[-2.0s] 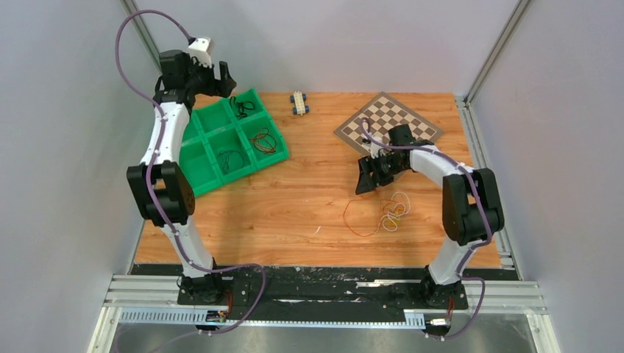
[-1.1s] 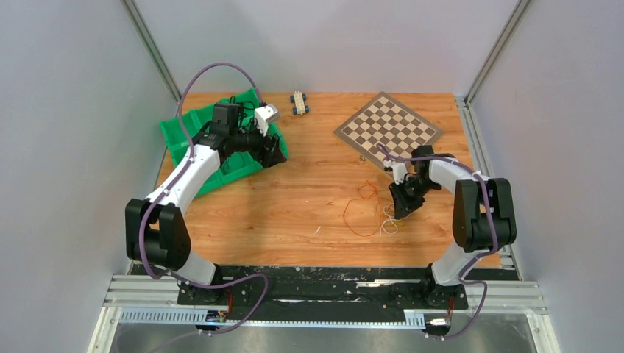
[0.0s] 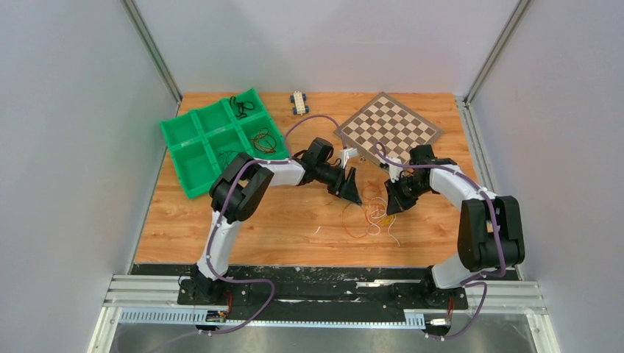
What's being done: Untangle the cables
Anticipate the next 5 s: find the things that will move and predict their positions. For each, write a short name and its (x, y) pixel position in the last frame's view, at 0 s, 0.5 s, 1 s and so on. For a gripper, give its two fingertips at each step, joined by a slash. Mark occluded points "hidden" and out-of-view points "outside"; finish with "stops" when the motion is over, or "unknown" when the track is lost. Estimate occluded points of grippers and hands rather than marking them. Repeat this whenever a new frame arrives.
orange cable: (362, 212) (362, 212) (362, 212) (362, 212) (361, 217) (361, 218) (347, 209) (323, 187) (265, 126) (212, 76) (196, 91)
white cable: (379, 216) (380, 216) (380, 216) (380, 215) (381, 214) (381, 215) (389, 215) (393, 210) (397, 211) stops
yellow cable: (387, 220) (388, 220) (389, 220) (389, 220) (390, 217) (389, 216) (396, 215) (406, 214) (408, 214) stops
robot's left gripper: (355, 201)/(363, 204) (362, 209)/(370, 214) (359, 194)/(370, 200) (366, 185)/(376, 191) (361, 206)/(367, 209) (361, 210)/(368, 210) (363, 214)/(363, 214) (330, 176)/(330, 176) (282, 114)/(282, 114) (200, 60)/(200, 60) (188, 74)/(188, 74)
robot's right gripper: (387, 213)/(388, 213) (388, 213)/(389, 213) (390, 213)/(390, 212) (390, 213)/(390, 213) (390, 211)/(391, 210) (389, 210)/(390, 210) (389, 210)/(390, 210) (409, 211)/(410, 211) stops

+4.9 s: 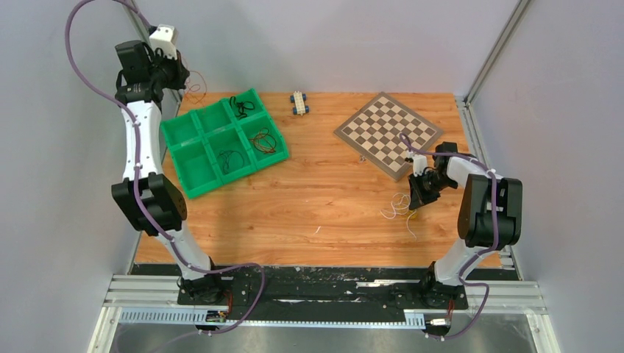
orange cable: (194, 87) (211, 116) (214, 117) stops
white cable: (400, 210) (401, 208) (400, 205) (391, 200) (358, 187) (336, 179) (333, 182) (335, 182) (337, 179) (339, 177) (368, 184)
yellow cable: (410, 212) (411, 211) (409, 209) (399, 203) (366, 186) (343, 175) (337, 175) (322, 170) (300, 159) (278, 149) (248, 131)
robot's left gripper: (188, 72)/(188, 72) (198, 92)/(198, 92) (204, 94)/(204, 94) (208, 108)/(217, 109) (216, 103)/(232, 108) (298, 159)/(306, 173) (315, 164)/(320, 174) (315, 165)/(316, 180) (323, 179)/(323, 179) (271, 145)/(271, 145) (240, 122)/(240, 122)
robot's right gripper: (410, 208)/(411, 208) (412, 207)/(413, 207) (412, 204)/(413, 203) (411, 199)/(412, 198) (377, 183)/(377, 183) (344, 166)/(344, 165) (338, 166)/(338, 166) (333, 178)/(334, 177) (334, 178)/(334, 177) (378, 177)/(379, 176) (408, 195)/(408, 194)

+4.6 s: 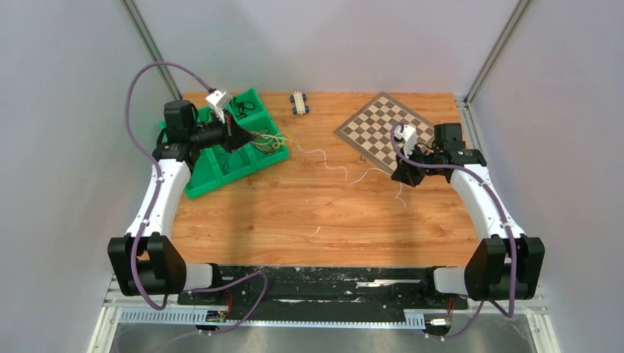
white cable: (338, 168) (375, 187) (412, 207) (408, 204) (401, 202) (362, 199) (334, 217) (331, 233) (332, 234) (333, 238) (315, 202)
yellow cable: (274, 141) (242, 128) (210, 115) (182, 125) (178, 134) stops
robot's left gripper: (259, 137)/(259, 137) (227, 115)/(227, 115) (188, 109)/(188, 109) (160, 121)/(160, 121) (158, 127)/(159, 127) (183, 110)/(205, 112) (263, 146)/(276, 159) (317, 205)/(313, 231) (333, 209)/(319, 232) (346, 221)/(335, 238) (346, 231)/(346, 231)
robot's right gripper: (390, 178)/(391, 177) (416, 201)/(417, 201) (428, 207)/(428, 207) (419, 195)/(419, 194) (414, 190)/(414, 190) (368, 173)/(368, 172) (350, 194)/(358, 184) (364, 206)/(373, 198) (383, 199)/(394, 194) stops

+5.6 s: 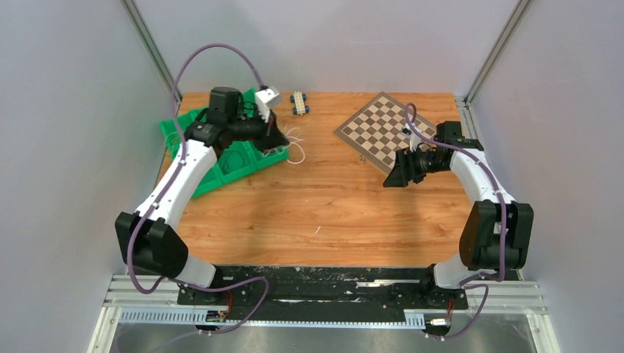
white cable: (288, 145) (221, 167) (199, 161) (189, 156) (190, 158) (195, 162) (197, 165) stops
robot's left gripper: (290, 142)/(290, 142) (219, 165)/(219, 165) (200, 165)/(200, 165) (188, 152)/(188, 152) (190, 157)/(190, 157) (201, 158)/(201, 158) (198, 159)/(204, 157) (189, 156)/(200, 155) (192, 145)/(200, 145) (202, 161)/(202, 161) (200, 170)/(206, 169)

